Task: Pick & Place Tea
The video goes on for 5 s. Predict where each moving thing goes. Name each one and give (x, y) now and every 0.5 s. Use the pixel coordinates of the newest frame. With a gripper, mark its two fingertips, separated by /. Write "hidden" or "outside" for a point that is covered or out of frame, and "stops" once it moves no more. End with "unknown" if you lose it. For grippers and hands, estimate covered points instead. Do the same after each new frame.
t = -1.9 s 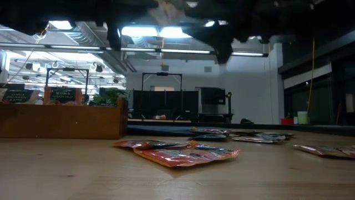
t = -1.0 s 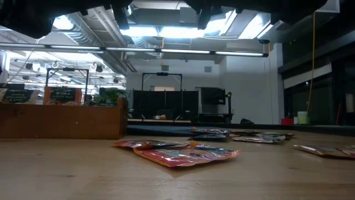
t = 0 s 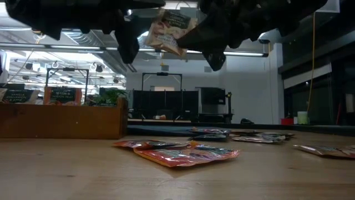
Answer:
beige tea packet: (171, 32) (172, 36) (172, 41) (153, 52) (77, 51) (26, 72) (14, 76) (12, 77) (15, 87) (14, 101) (13, 109)
robot's left gripper: (168, 20)/(166, 5) (178, 23)/(178, 12) (178, 19)/(178, 18) (158, 29)/(158, 29) (78, 32)/(78, 32) (28, 56)/(28, 56) (5, 70)/(5, 69) (18, 61)/(18, 61) (19, 70)/(18, 70) (20, 74)/(19, 74) (22, 75)/(16, 73)
robot's right gripper: (178, 42)/(178, 42) (180, 44)/(180, 44) (181, 46)/(181, 47) (195, 70)/(195, 77) (193, 71)/(193, 78) (191, 72)/(192, 79) (187, 66)/(189, 74) (184, 66)/(187, 73) stops

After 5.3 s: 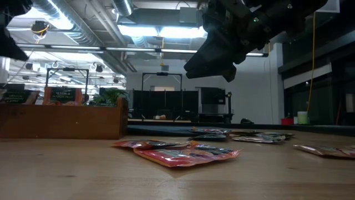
orange peach tea packet: (152, 144) (152, 144) (152, 144) (152, 144) (152, 144) (155, 144) (167, 142) (176, 141) (184, 140) (186, 138) (186, 137)
orange peach tea packet: (186, 154) (186, 154) (186, 154) (186, 154) (186, 154) (185, 154) (185, 151) (183, 151) (173, 153) (168, 157) (165, 158)
robot's left gripper: (27, 58)/(23, 53) (66, 19)/(62, 11) (146, 57)/(146, 50) (149, 100)/(147, 93) (139, 123)/(137, 123) (117, 127)/(117, 127) (122, 158)/(122, 158) (138, 152)/(137, 152) (153, 143)/(153, 143) (156, 141)/(156, 142) (155, 135)/(155, 136)
robot's right gripper: (185, 66)/(187, 73) (187, 70)/(189, 76) (230, 102)/(230, 107) (237, 108)/(236, 115) (225, 110)/(225, 117) (224, 109)/(224, 116) (218, 102)/(218, 109) (213, 102)/(215, 111) (215, 125)/(222, 138) (198, 124)/(205, 139) (204, 135)/(204, 136)

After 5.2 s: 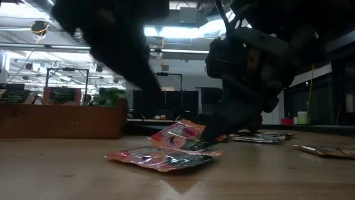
orange peach tea packet: (186, 137) (166, 114) (160, 100) (163, 83) (167, 40) hidden hidden (150, 0) (147, 26) (151, 54) (157, 59)
robot's left gripper: (164, 98)/(164, 97) (157, 89)/(162, 82) (162, 87)/(166, 79) (162, 87)/(162, 86) (160, 32)/(160, 31) outside outside outside outside (153, 32)/(152, 26) (150, 38)/(148, 32)
robot's right gripper: (204, 136)/(204, 136) (186, 111)/(186, 111) (178, 95)/(178, 95) (184, 108)/(187, 111) (166, 70)/(171, 84) outside/(155, 3) outside outside (143, 35)/(143, 35) (162, 68)/(162, 69) (168, 65)/(168, 66)

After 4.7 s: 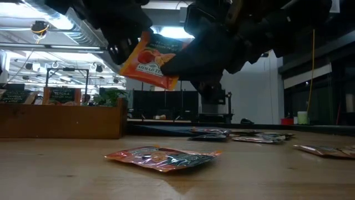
orange peach tea packet: (155, 61) (157, 59) (155, 60) (144, 52) (143, 57) (106, 61) (68, 73) (55, 88) (58, 89) (59, 98) (58, 110)
robot's left gripper: (152, 33)/(151, 27) (147, 40)/(145, 32) (154, 45)/(150, 26) (157, 46)/(155, 31) (156, 40)/(156, 39) (121, 43)/(121, 43) (74, 60)/(74, 60) (64, 75)/(64, 75) (66, 73)/(66, 73) (68, 84)/(68, 83) (68, 85)/(68, 84)
robot's right gripper: (164, 68)/(163, 69) (166, 67)/(166, 68) (162, 71)/(162, 72) (150, 56)/(150, 57) (152, 68)/(153, 74) (167, 89)/(167, 100) (163, 91)/(166, 101) (161, 93)/(165, 101) stops

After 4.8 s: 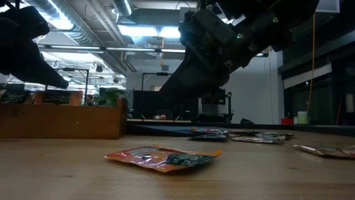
orange peach tea packet: (163, 158) (163, 158) (163, 158) (163, 158) (166, 155) (171, 151) (180, 145) (188, 143) (184, 134) (168, 110) (157, 84)
robot's left gripper: (68, 86)/(68, 85) (82, 54)/(79, 50) (103, 46)/(100, 41) (115, 76)/(114, 75) (125, 137)/(125, 137) (116, 170)/(116, 170) (144, 158)/(143, 158) (152, 152)/(152, 152) (169, 102)/(168, 98) (172, 97)/(171, 77) (165, 90)/(165, 89)
robot's right gripper: (160, 92)/(164, 99) (164, 98)/(167, 104) (176, 102)/(178, 111) (203, 106)/(202, 118) (229, 102)/(225, 120) (239, 110)/(239, 130) (222, 136)/(227, 152) (203, 134)/(206, 140) (219, 149)/(219, 150) (177, 97)/(177, 97) (185, 107)/(185, 110)

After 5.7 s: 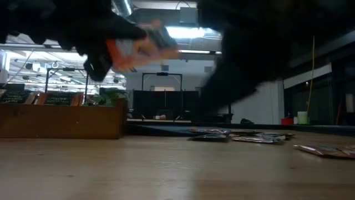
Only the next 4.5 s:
orange peach tea packet: (142, 46) hidden hidden hidden (140, 17) (152, 34) (164, 50) (166, 51) (157, 54) (136, 61)
robot's left gripper: (146, 35)/(146, 35) outside outside outside outside (150, 24)/(145, 7) (154, 51)/(149, 40) (152, 46)/(147, 37) (148, 43)/(148, 43) (126, 62)/(126, 62)
robot's right gripper: (193, 109)/(194, 113) outside/(121, 14) outside outside (151, 34)/(152, 34) (175, 60)/(175, 60) (184, 67)/(184, 67) (187, 67)/(187, 67) (187, 66)/(186, 68) (195, 85)/(194, 91)

